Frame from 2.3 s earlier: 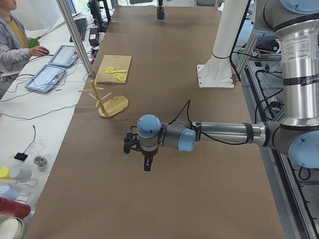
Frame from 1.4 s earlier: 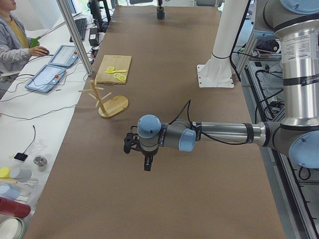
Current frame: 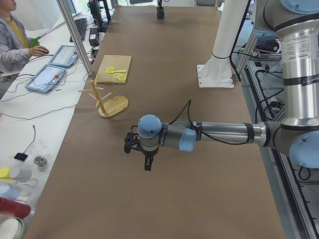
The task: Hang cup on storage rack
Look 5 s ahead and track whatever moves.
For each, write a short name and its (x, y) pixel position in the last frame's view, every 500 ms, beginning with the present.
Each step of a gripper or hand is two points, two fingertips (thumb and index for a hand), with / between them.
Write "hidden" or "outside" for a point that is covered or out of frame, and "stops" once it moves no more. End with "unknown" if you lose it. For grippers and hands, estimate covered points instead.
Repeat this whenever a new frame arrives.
dark blue mug with yellow interior: (160, 13) (156, 15) (152, 17) (153, 28) (155, 42) (159, 55) (163, 64) (163, 69) stops
robot's left gripper: (149, 167)/(151, 150) (149, 167)/(151, 149) (149, 167)/(151, 149) (148, 166)/(151, 149) (147, 166)/(150, 149) (146, 165)/(150, 148) (146, 166)/(150, 149) (146, 166)/(150, 149) (146, 166)/(150, 149) (144, 162)/(149, 145) (139, 137)/(146, 123)
robot's right gripper: (161, 8)/(161, 6) (156, 7)/(156, 7) (151, 10)/(151, 10) (151, 21)/(151, 20) (154, 36)/(154, 36) (159, 49)/(159, 49) (163, 59)/(163, 59) (163, 63)/(163, 63) (163, 64)/(163, 63) (162, 62)/(163, 58) (155, 49)/(157, 45)

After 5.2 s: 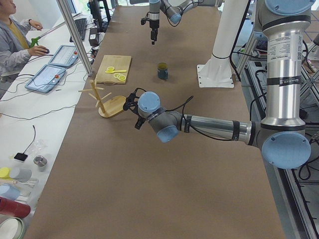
dark blue mug with yellow interior: (162, 71) (162, 71) (162, 71) (162, 71) (162, 71) (162, 71) (162, 71) (162, 71) (161, 70) (153, 66) (143, 62)
hand on the right: (38, 28)/(41, 29) (56, 26)/(61, 26) (74, 24)/(80, 23) (79, 23)/(84, 22) (78, 23)/(83, 21) (59, 12)/(63, 10) (35, 7)/(36, 5) (11, 3)/(9, 1) (9, 3)/(6, 1) outside outside
robot's left gripper: (139, 124)/(147, 111) (139, 97)/(149, 87) (146, 87)/(156, 80) (152, 84)/(162, 77) (159, 83)/(168, 75) (163, 80)/(171, 73) (163, 78)/(170, 73) (164, 75)/(168, 72) (165, 73)/(166, 72) (163, 68)/(165, 66) (153, 62)/(154, 60)
robot's right gripper: (153, 44)/(155, 41) (151, 35)/(153, 32) (151, 26)/(151, 23) (150, 21)/(150, 18) (152, 20)/(151, 16) (152, 19)/(152, 15) (153, 19)/(152, 15) (153, 19)/(152, 15) (153, 18)/(152, 15) (152, 17)/(152, 14) (152, 14)/(152, 11)

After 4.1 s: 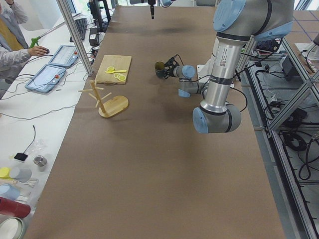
dark blue mug with yellow interior: (160, 70) (151, 65) (141, 61) (131, 58) (121, 62) (112, 64) (104, 65) (102, 67) (100, 69) (98, 71) (98, 73)
robot's left gripper: (164, 73)/(166, 71) (161, 66)/(163, 64) (151, 61)/(152, 59) (138, 62)/(139, 59) (129, 64)/(129, 61) (120, 63)/(119, 60) (110, 65)/(109, 63) (106, 65)/(104, 64) (104, 66)/(102, 65) (105, 71)/(102, 69) (104, 73)/(102, 71)
robot's right gripper: (153, 18)/(152, 15) (152, 16)/(152, 13) (152, 14)/(152, 11) stops

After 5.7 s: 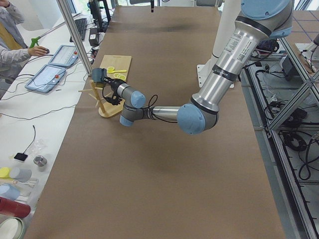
robot's left gripper: (105, 77)/(103, 76) (105, 78)/(103, 77) (107, 81)/(102, 78) (108, 83)/(100, 78) (116, 92)/(107, 83) (113, 105)/(108, 91) (110, 130)/(111, 113) (103, 137)/(107, 120) (91, 151)/(99, 134) (93, 156)/(101, 139) (107, 162)/(112, 145)

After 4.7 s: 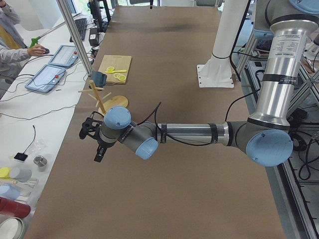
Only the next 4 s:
hand on the left: (42, 48)/(46, 49) (37, 44)/(41, 46) (32, 41)/(36, 43) (34, 42)/(38, 43) (35, 42)/(39, 43) (35, 42)/(39, 44) (35, 43)/(39, 44) stops
robot's left gripper: (98, 158)/(105, 141) (111, 163)/(116, 145) (118, 164)/(122, 146) (120, 165)/(124, 148) (127, 171)/(131, 154) (133, 175)/(137, 158) (132, 171)/(136, 154) (132, 172)/(137, 155) (134, 169)/(138, 152)

